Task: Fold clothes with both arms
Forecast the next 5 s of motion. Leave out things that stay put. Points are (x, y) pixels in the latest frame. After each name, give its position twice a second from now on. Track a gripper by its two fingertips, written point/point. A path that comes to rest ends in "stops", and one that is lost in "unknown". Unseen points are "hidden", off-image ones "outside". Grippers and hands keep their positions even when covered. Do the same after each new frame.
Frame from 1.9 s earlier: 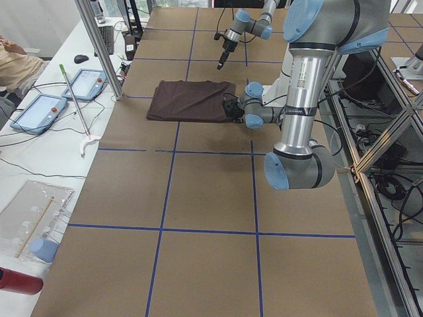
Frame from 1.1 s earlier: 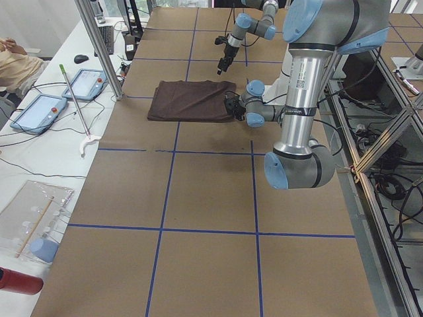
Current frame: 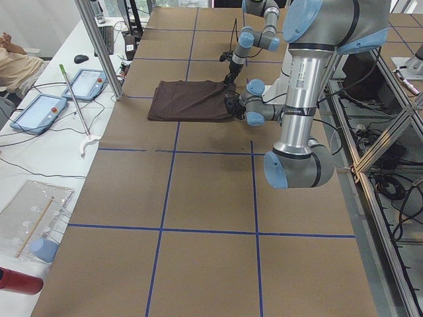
dark brown shirt: (192, 101) (192, 101) (192, 101) (192, 101) (192, 101) (198, 100) (206, 97) (213, 96) (215, 97) (213, 99) (212, 100)
robot's left gripper: (233, 115)/(233, 115) (233, 115)/(233, 115) (233, 115)/(233, 115) (233, 115)/(233, 115) (233, 115)/(233, 115) (234, 114)/(233, 114) (240, 99)/(240, 98) (251, 82)/(251, 82) (233, 84)/(233, 84) (209, 92)/(209, 91) (196, 103)/(196, 103)
robot's right gripper: (225, 89)/(231, 84) (227, 91)/(232, 86) (227, 92)/(233, 86) (227, 93)/(232, 88) (226, 93)/(230, 90) (227, 91)/(227, 90) (231, 77)/(231, 77) (244, 61)/(244, 61) (232, 65)/(232, 65) (213, 74)/(213, 74) (203, 82)/(204, 82)

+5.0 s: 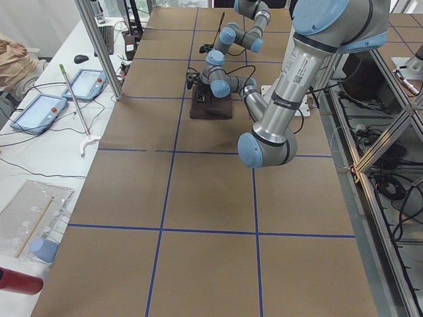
robot's left gripper: (196, 104)/(196, 103) (194, 108)/(194, 103) (192, 110)/(194, 97) (192, 110)/(194, 97) (193, 110)/(195, 97) (196, 112)/(196, 100) (194, 120)/(195, 108) (182, 134)/(184, 123) (173, 132)/(178, 121) (195, 127)/(201, 114) (185, 155)/(197, 142)
robot's right gripper: (203, 82)/(204, 82) (201, 84)/(204, 82) (204, 88)/(209, 82) (199, 90)/(203, 81) (186, 83)/(190, 74) (177, 72)/(181, 63) (177, 70)/(182, 61) (178, 70)/(182, 60) (180, 67)/(183, 58) (190, 42)/(190, 34) (205, 16)/(204, 8)

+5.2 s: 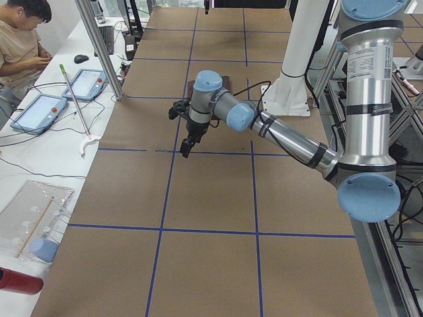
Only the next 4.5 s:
robot's left gripper: (187, 174)/(197, 158) (198, 209)/(206, 188) (208, 228)/(215, 205) (211, 231)/(217, 208) (210, 230)/(216, 207) (207, 229)/(214, 206) (204, 232)/(211, 209) stops
robot's right gripper: (212, 12)/(211, 4) (228, 5)/outside (229, 3)/outside (224, 3)/outside (218, 4)/outside stops

